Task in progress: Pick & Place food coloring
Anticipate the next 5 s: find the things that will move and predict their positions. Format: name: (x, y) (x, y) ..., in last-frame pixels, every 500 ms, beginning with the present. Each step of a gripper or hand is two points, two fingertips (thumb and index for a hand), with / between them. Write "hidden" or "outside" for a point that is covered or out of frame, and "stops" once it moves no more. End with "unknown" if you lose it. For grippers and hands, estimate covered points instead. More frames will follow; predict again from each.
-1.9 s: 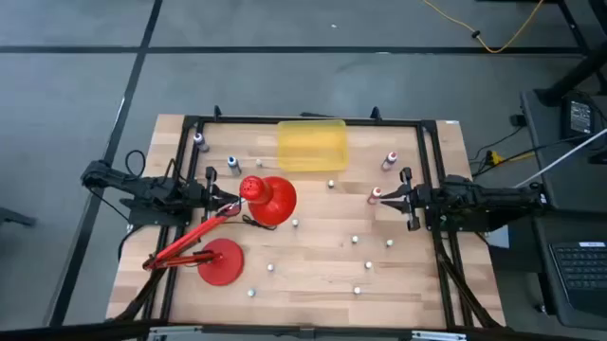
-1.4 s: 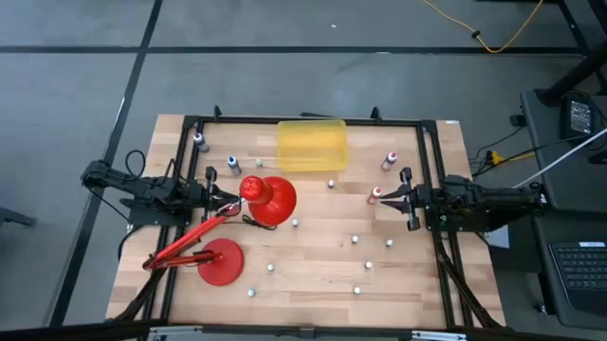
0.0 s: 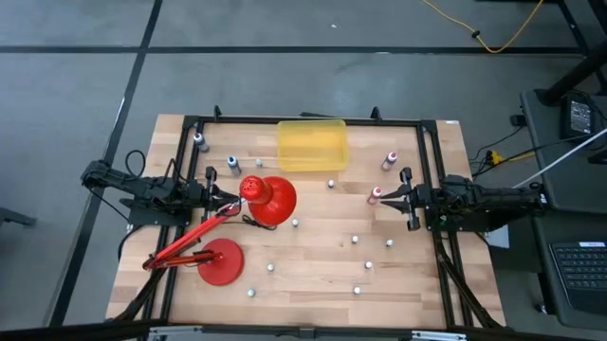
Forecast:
robot's left gripper: (239, 198)/(239, 198) (239, 198)/(239, 198) (239, 198)/(239, 198) (239, 198)/(239, 198) (239, 199)/(239, 199) (239, 198)/(239, 198) (238, 193)/(238, 195) (231, 164)/(234, 174) (230, 141)/(240, 156) (247, 140)/(257, 153) (245, 140)/(257, 150)

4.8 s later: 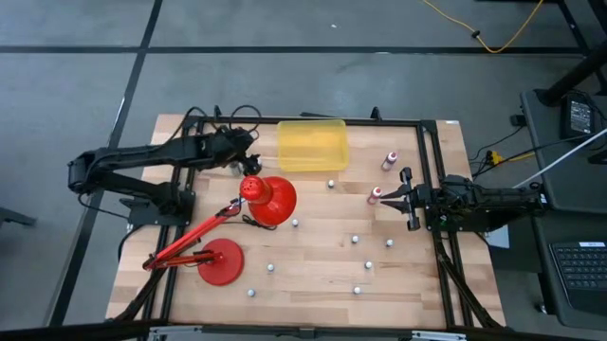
robot's left gripper: (248, 142)/(259, 154) (249, 144)/(259, 155) (253, 147)/(264, 156) (256, 157)/(266, 166) (257, 158)/(265, 165) (260, 161)/(262, 163) (258, 160)/(260, 162) (255, 165)/(257, 166) (265, 158)/(266, 160) (286, 144)/(287, 147) (289, 148)/(290, 150)

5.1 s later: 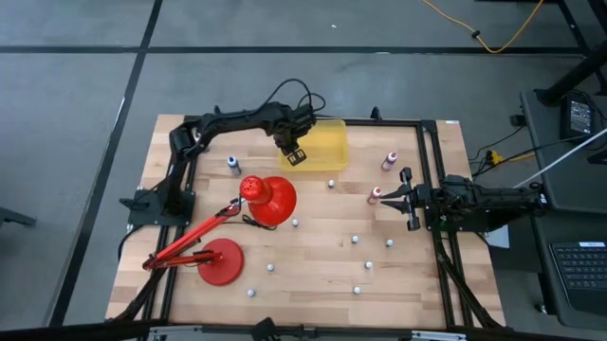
robot's left gripper: (290, 148)/(291, 150) (288, 154)/(289, 156) (288, 158)/(290, 160) (288, 158)/(291, 162) (287, 150)/(291, 154) (292, 147)/(299, 158) (302, 173)/(304, 190) (303, 187)/(306, 204) (295, 182)/(300, 198) (276, 200)/(280, 216) (278, 203)/(280, 220)

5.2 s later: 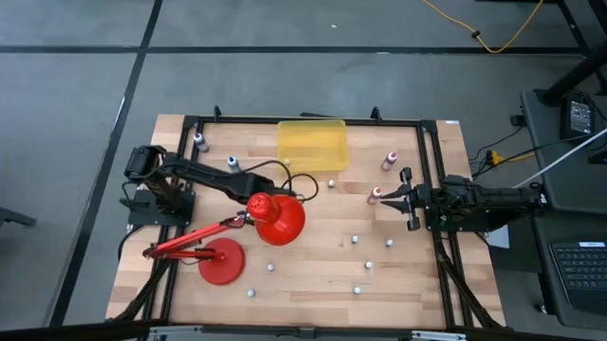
robot's left gripper: (274, 206)/(278, 223) (268, 203)/(274, 219) (257, 210)/(264, 224) (251, 226)/(261, 238) (247, 236)/(261, 243) (252, 248)/(269, 251) (260, 257)/(278, 259) (263, 262)/(280, 264) (266, 266)/(283, 268) (263, 267)/(280, 270) (264, 269)/(278, 271)

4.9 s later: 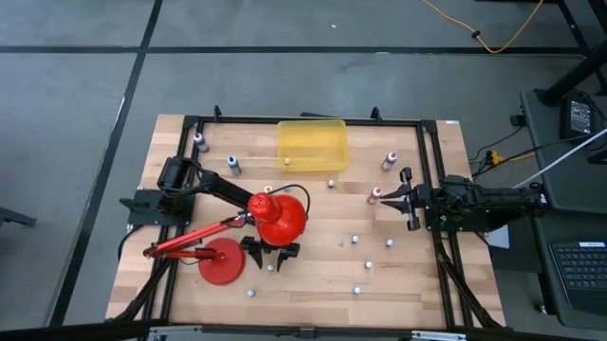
small white cap: (270, 267) (271, 268) (271, 268) (270, 262) (262, 242) hidden hidden (253, 166) (276, 152) (290, 150) (289, 151)
robot's left gripper: (263, 268)/(279, 271) (267, 268)/(275, 270) (272, 269)/(276, 270) (271, 262)/(275, 263) (262, 243)/(265, 244) (250, 212)/(253, 214) (254, 192)/(257, 194) (251, 172)/(254, 174) (275, 151)/(277, 153) (289, 149)/(291, 151) (286, 150)/(288, 153)

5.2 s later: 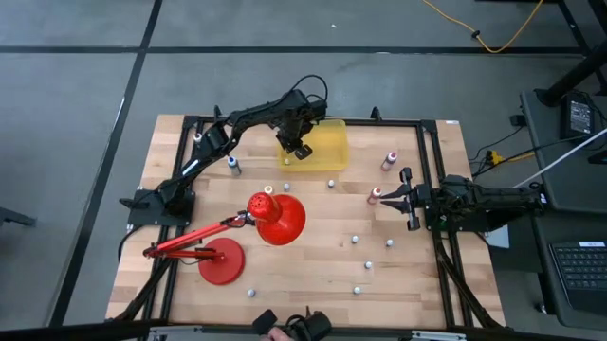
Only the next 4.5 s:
human hand: (265, 339)/(272, 330) (265, 339)/(273, 331) (263, 339)/(271, 330) (260, 338)/(269, 328) (260, 338)/(270, 328) (259, 338)/(268, 330) (257, 339)/(263, 332) (255, 339)/(259, 334) outside outside
robot's left gripper: (286, 150)/(288, 153) (288, 154)/(290, 156) (287, 153)/(289, 155) (283, 156)/(285, 158) (281, 158)/(284, 160) (282, 162)/(285, 164) (283, 159)/(287, 162) (285, 145)/(292, 150) (290, 126)/(299, 133) (283, 112)/(292, 121)

